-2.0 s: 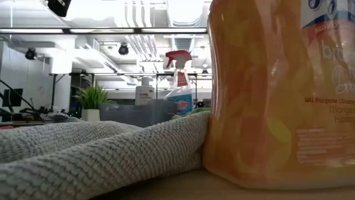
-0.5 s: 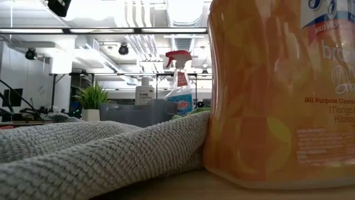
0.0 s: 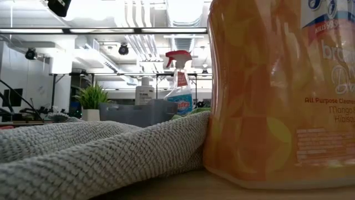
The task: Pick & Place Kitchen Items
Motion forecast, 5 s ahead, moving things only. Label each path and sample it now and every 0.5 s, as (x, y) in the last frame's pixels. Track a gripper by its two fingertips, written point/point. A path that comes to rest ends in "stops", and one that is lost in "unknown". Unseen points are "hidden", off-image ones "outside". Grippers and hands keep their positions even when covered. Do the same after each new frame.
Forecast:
Windex spray bottle: (179, 96) (179, 96) (179, 96) (179, 96) (179, 96) (179, 96) (179, 96) (179, 96) (180, 92) (177, 82) (169, 73)
robot's left gripper: outside outside outside (104, 6)/(103, 2) (117, 18)/(118, 10) (118, 24)/(119, 16) (115, 27)/(116, 19) stops
robot's right gripper: outside outside outside (236, 17)/(234, 24) (202, 22)/(203, 28) (189, 34)/(191, 38) (181, 49)/(184, 53) (181, 60)/(183, 64) (182, 60)/(183, 61) (187, 32)/(188, 34) (176, 2)/(175, 5)

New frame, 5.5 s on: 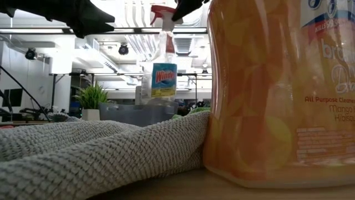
Windex spray bottle: (161, 63) (167, 82) stops
gray plastic bin: (139, 116) (144, 116) stops
robot's left gripper: (115, 29)/(115, 22) (114, 30)/(115, 22) (114, 30)/(115, 22) (114, 30)/(115, 23) (114, 30)/(115, 23) (114, 32)/(115, 25) (113, 36)/(113, 30) (113, 37)/(113, 32) stops
robot's right gripper: (173, 21)/(171, 22) (171, 38)/(168, 39) (168, 40)/(165, 41) (170, 37)/(163, 42) (173, 1)/(168, 7) outside outside outside outside outside outside

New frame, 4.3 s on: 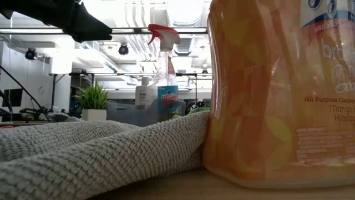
orange Lysol spray bottle: (284, 89) (284, 89) (284, 89) (297, 82) (210, 32) (66, 24) (14, 3) (67, 19) (100, 52) (118, 70) (111, 72)
robot's left gripper: (112, 38)/(112, 33) (112, 38)/(113, 33) (112, 38)/(113, 33) (112, 38)/(113, 33) (112, 38)/(113, 33) (113, 29)/(110, 20) (98, 29)/(93, 18) (94, 33)/(91, 24) (96, 42)/(95, 33) (96, 53)/(88, 45) (104, 49)/(94, 40)
robot's right gripper: outside outside outside outside outside outside outside outside (148, 6)/(147, 7) (141, 15)/(140, 17) (138, 17)/(137, 20)

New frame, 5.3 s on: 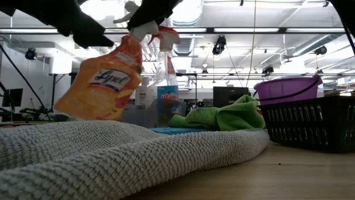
Windex spray bottle: (165, 84) (162, 84) (163, 84) (164, 84) (164, 84) (164, 84) (164, 84) (166, 84) (172, 83) stops
orange Lysol spray bottle: (106, 78) (99, 73) (97, 67) (96, 60) (101, 47) (107, 54) (123, 61) (141, 69) (146, 83) (147, 85) (149, 85)
robot's left gripper: (115, 45)/(106, 34) (126, 53)/(123, 46) (126, 51)/(126, 49) (121, 35)/(120, 32) (117, 17)/(119, 13) (107, 29)/(110, 24) (127, 29)/(131, 25) (146, 45)/(152, 42) (151, 57)/(157, 55) (149, 60)/(159, 56) (145, 54)/(162, 48)
robot's right gripper: (129, 27)/(129, 29) (122, 24)/(123, 26) (119, 18)/(120, 22) outside outside outside outside outside outside stops

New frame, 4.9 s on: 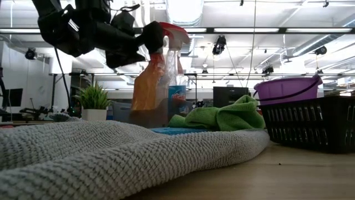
robot's left gripper: (145, 58)/(162, 50) (141, 32)/(157, 26) (133, 37)/(139, 35) (127, 58)/(127, 58) (126, 70)/(126, 70) (126, 70)/(126, 69) (126, 68)/(126, 68) (127, 68)/(127, 68) (128, 66)/(128, 66) (122, 54)/(122, 53) (118, 55)/(128, 53)
robot's right gripper: outside outside outside outside (148, 23)/(148, 23) (138, 34)/(138, 34) (136, 7)/(136, 7) outside outside outside outside

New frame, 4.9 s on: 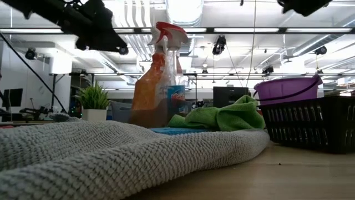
white bottle: hidden hidden hidden hidden hidden hidden hidden (137, 72) (136, 69) (136, 80) (137, 93)
robot's left gripper: (119, 51)/(127, 48) (128, 66)/(134, 66) (135, 75)/(138, 73) (142, 79)/(145, 77) (144, 82)/(147, 81) (145, 87)/(148, 86) (146, 84)/(147, 83) (138, 58)/(141, 56) (133, 47)/(136, 44) (138, 60)/(141, 58) (144, 79)/(147, 78)

